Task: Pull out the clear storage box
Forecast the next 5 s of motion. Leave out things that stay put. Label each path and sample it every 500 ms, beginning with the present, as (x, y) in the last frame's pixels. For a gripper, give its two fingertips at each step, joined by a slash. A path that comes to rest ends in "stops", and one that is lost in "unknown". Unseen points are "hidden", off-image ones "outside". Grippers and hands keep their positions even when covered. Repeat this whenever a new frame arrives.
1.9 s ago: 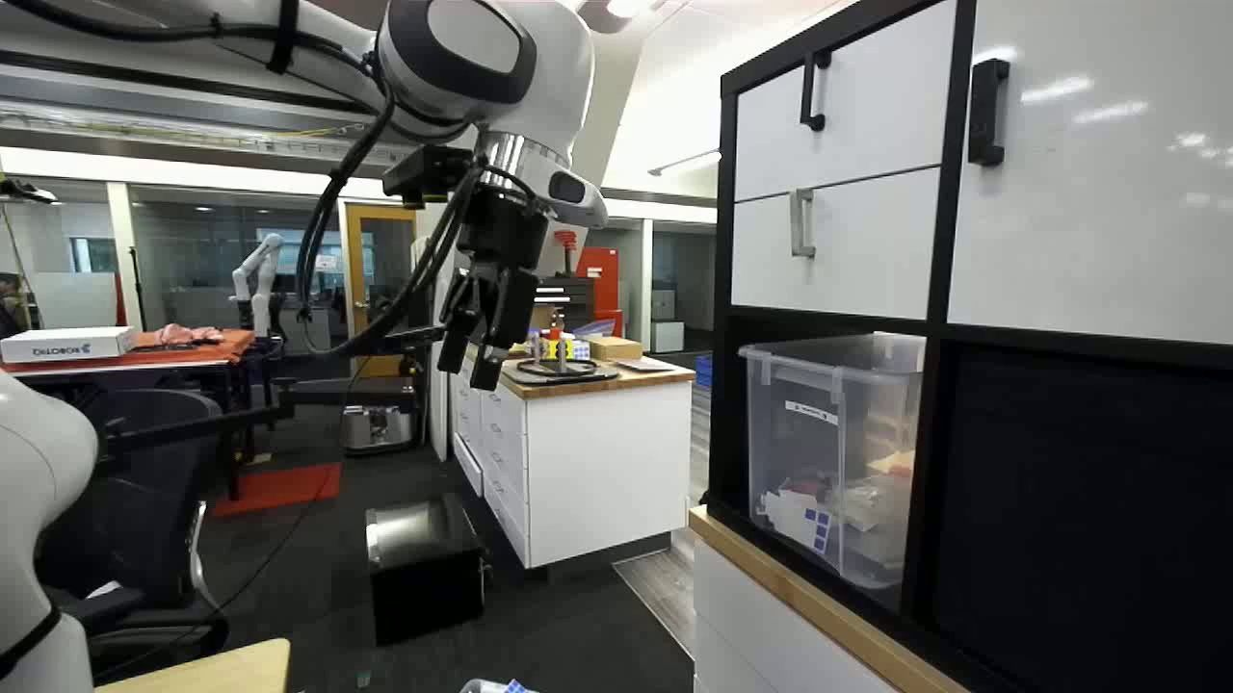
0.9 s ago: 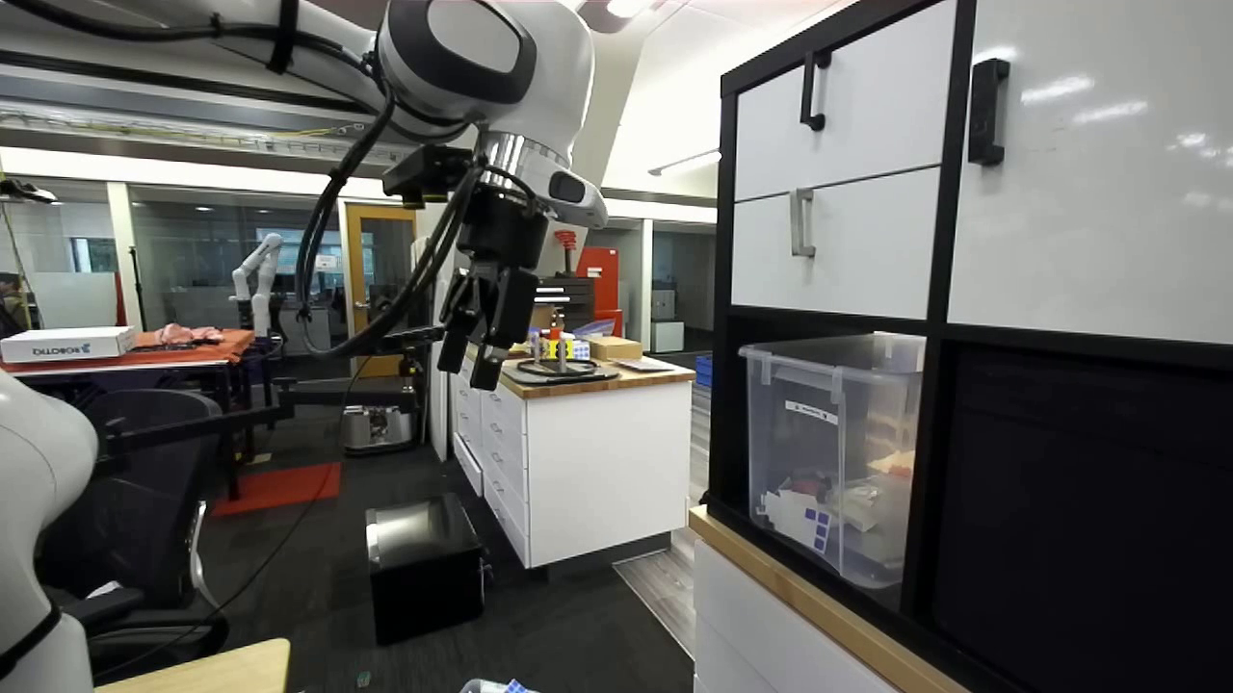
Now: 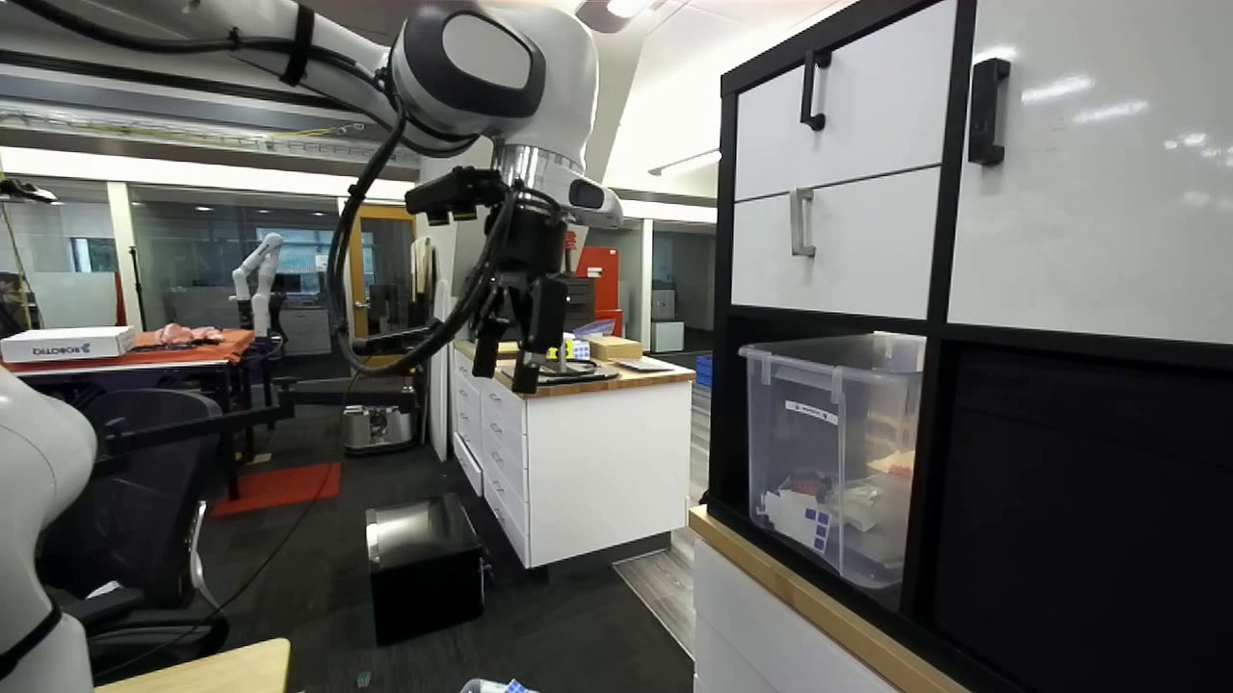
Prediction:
gripper: (524, 393)/(486, 378) (592, 412)/(544, 401) (663, 402)/(607, 396) (692, 393)/(634, 389) (692, 393)/(634, 388) (694, 394)/(636, 390) (709, 393)/(651, 396) (746, 390)/(685, 398) (772, 366)/(711, 385) (772, 344)/(713, 370) (767, 340)/(711, 368)

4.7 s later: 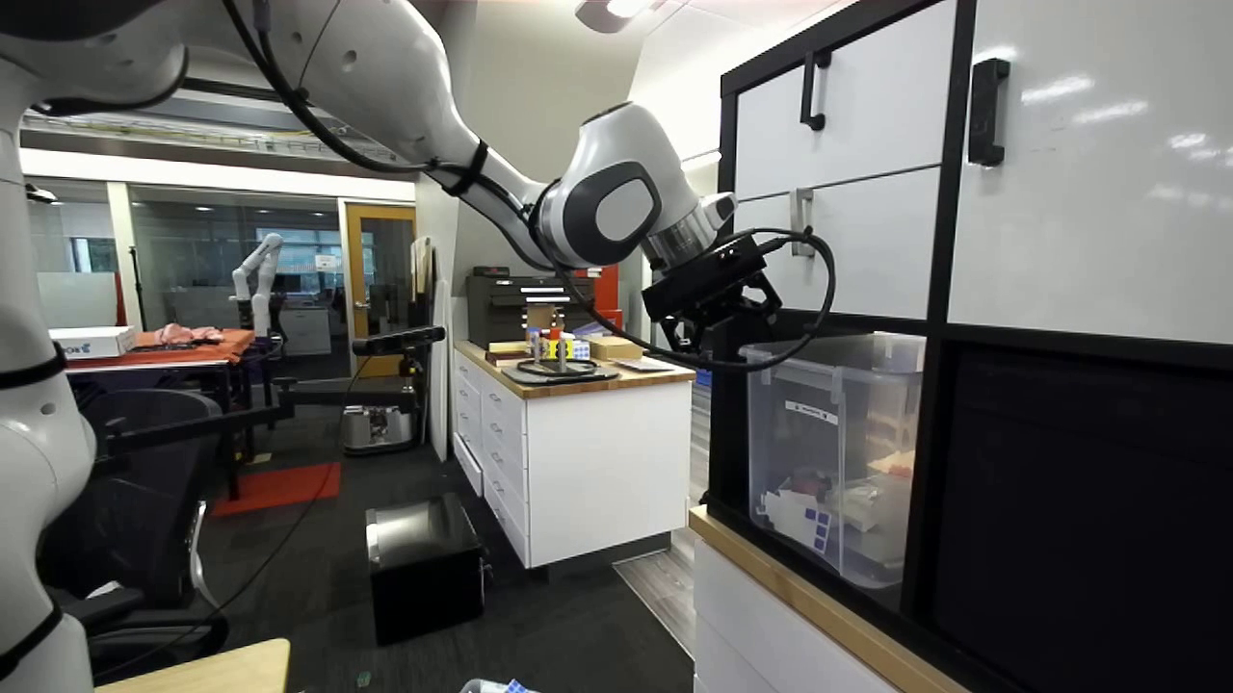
clear plastic storage box: (844, 458) (844, 458) (844, 458) (844, 458) (844, 458) (844, 458) (843, 458) (838, 459) (823, 462) (804, 468) (794, 473)
gripper: (770, 340)/(712, 367) (765, 345)/(709, 374) (767, 340)/(714, 370) (769, 338)/(719, 368) (767, 350)/(719, 379) (768, 354)/(724, 381) (763, 354)/(742, 368) (752, 354)/(740, 364) (732, 357)/(719, 367) (696, 360)/(682, 369) (676, 359)/(650, 375)

